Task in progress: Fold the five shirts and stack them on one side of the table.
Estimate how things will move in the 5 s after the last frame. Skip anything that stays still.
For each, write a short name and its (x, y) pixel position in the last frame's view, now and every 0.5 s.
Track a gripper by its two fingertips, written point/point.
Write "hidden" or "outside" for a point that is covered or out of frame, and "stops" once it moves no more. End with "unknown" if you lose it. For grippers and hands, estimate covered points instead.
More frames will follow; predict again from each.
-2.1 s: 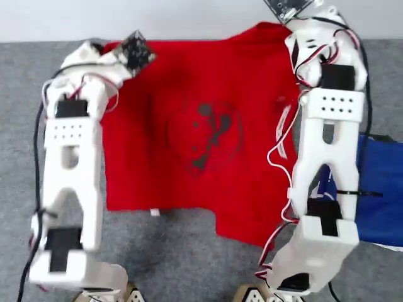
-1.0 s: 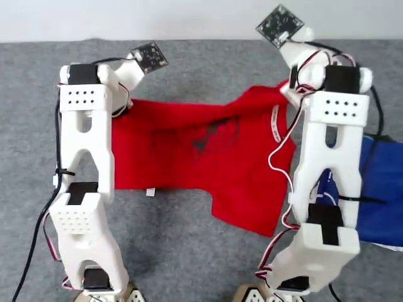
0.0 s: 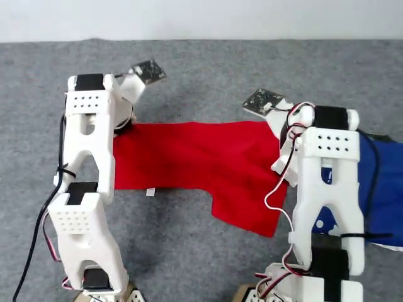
left gripper: (110, 136)/(114, 138) (105, 135)/(111, 136) (105, 135)/(111, 137) (105, 134)/(114, 135) (111, 137)/(119, 137) (120, 136)/(125, 137) (129, 130)/(134, 131) (143, 143)/(148, 144) (141, 171)/(146, 172) (132, 185)/(136, 187) (123, 170)/(128, 172)
right gripper: (300, 184)/(295, 186) (302, 187)/(294, 189) (302, 177)/(292, 180) (301, 164)/(288, 167) (294, 157)/(282, 159) (282, 148)/(275, 149) (279, 137)/(274, 138) (282, 141)/(277, 142) (285, 142)/(280, 143) stops

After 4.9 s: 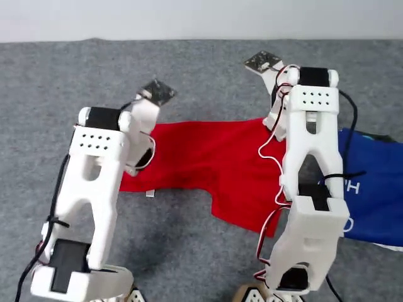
left gripper: (123, 174)/(128, 176) (122, 157)/(127, 158) (128, 140)/(133, 141) (123, 133)/(129, 135) (119, 146)/(124, 147) (122, 130)/(127, 131) (103, 120)/(108, 121) (73, 133)/(78, 133) (105, 171)/(111, 172) (101, 172)/(114, 177) (102, 170)/(115, 176)
right gripper: (285, 142)/(280, 143) (276, 154)/(271, 155) (281, 148)/(276, 150) (284, 149)/(279, 150) (287, 151)/(282, 152) (288, 145)/(283, 147) (275, 146)/(270, 148) (268, 145)/(263, 146) (297, 159)/(292, 159) (325, 189)/(318, 188) (323, 190)/(315, 188)

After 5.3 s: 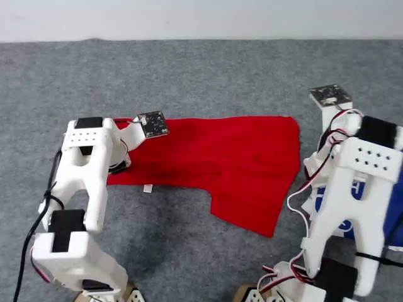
red t-shirt: (209, 162) (209, 162) (209, 162) (209, 162) (209, 162) (209, 154) (209, 134) (207, 121) (205, 161) (201, 180) (192, 159)
left gripper: (103, 168)/(115, 176) (103, 167)/(111, 172) (103, 167)/(107, 169) (103, 167)/(107, 169) (103, 168)/(108, 170) (92, 147)/(97, 150) (66, 92)/(72, 100) (24, 55)/(35, 70) (20, 85)/(33, 103) (54, 93)/(64, 107) (84, 66)/(90, 75)
right gripper: (322, 190)/(313, 188) (298, 201)/(287, 203) (273, 213)/(261, 217) (272, 209)/(262, 212) (270, 206)/(264, 208) (293, 172)/(288, 174) (351, 91)/(345, 97) (400, 35)/(395, 45) (402, 67)/(399, 78) (376, 78)/(371, 88) (329, 56)/(324, 62)

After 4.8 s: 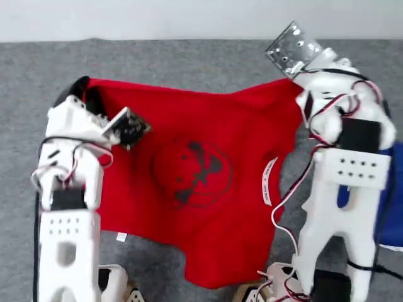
red t-shirt: (195, 170) (188, 142) (170, 147) (176, 158) (179, 160) (179, 160) (180, 162) (182, 164) (182, 165) (182, 168) (183, 181)
left gripper: (86, 79)/(92, 88) (81, 48)/(86, 56) (73, 50)/(78, 56) (81, 101)/(85, 104) (90, 167)/(94, 169) (90, 172)/(95, 174) stops
right gripper: (337, 70)/(331, 77) (318, 35)/(312, 41) (312, 24)/(307, 29) (276, 84)/(268, 87) (241, 112)/(228, 116) (226, 127)/(213, 132) (230, 158)/(222, 160) (237, 169)/(231, 171) (230, 156)/(222, 159) (222, 150)/(214, 153) (228, 173)/(222, 175)

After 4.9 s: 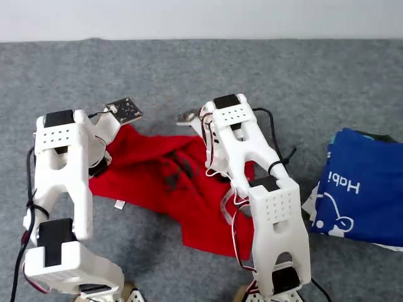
red t-shirt: (183, 181) (185, 181) (186, 180) (186, 180) (186, 180) (186, 180) (187, 170) (190, 152) (192, 135) (190, 150) (188, 165)
left gripper: (91, 174)/(95, 176) (96, 173)/(101, 175) (96, 173)/(101, 175) (96, 173)/(101, 175) (96, 173)/(101, 175) (96, 173)/(101, 175) (94, 147)/(99, 150) (91, 104)/(96, 107) (88, 62)/(93, 65) (92, 89)/(96, 92) (95, 117)/(100, 119)
right gripper: (228, 181)/(222, 182) (228, 144)/(220, 147) (261, 143)/(249, 145) (266, 151)/(254, 152) (263, 151)/(255, 152) (261, 151)/(255, 152) (267, 122)/(262, 124) (279, 73)/(274, 76) (290, 24)/(286, 28) (281, 69)/(277, 72) (272, 115)/(268, 117)

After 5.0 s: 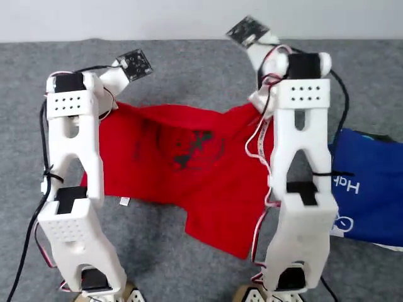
red t-shirt: (188, 165) (185, 172) (186, 176) stops
left gripper: (95, 117)/(100, 119) (83, 130)/(89, 131) (76, 144)/(84, 145) (84, 141)/(94, 142) (93, 138)/(103, 139) (97, 149)/(105, 149) (85, 149)/(90, 149) (100, 156)/(105, 157) (101, 179)/(106, 180) (103, 183)/(108, 185) (118, 176)/(123, 177)
right gripper: (272, 115)/(268, 117) (257, 176)/(253, 178) (263, 226)/(258, 228) (258, 199)/(250, 202) (253, 172)/(242, 176) (257, 159)/(249, 161) (260, 154)/(255, 156) (256, 140)/(251, 141) (262, 131)/(257, 132) (272, 132)/(267, 133) (278, 134)/(273, 135)

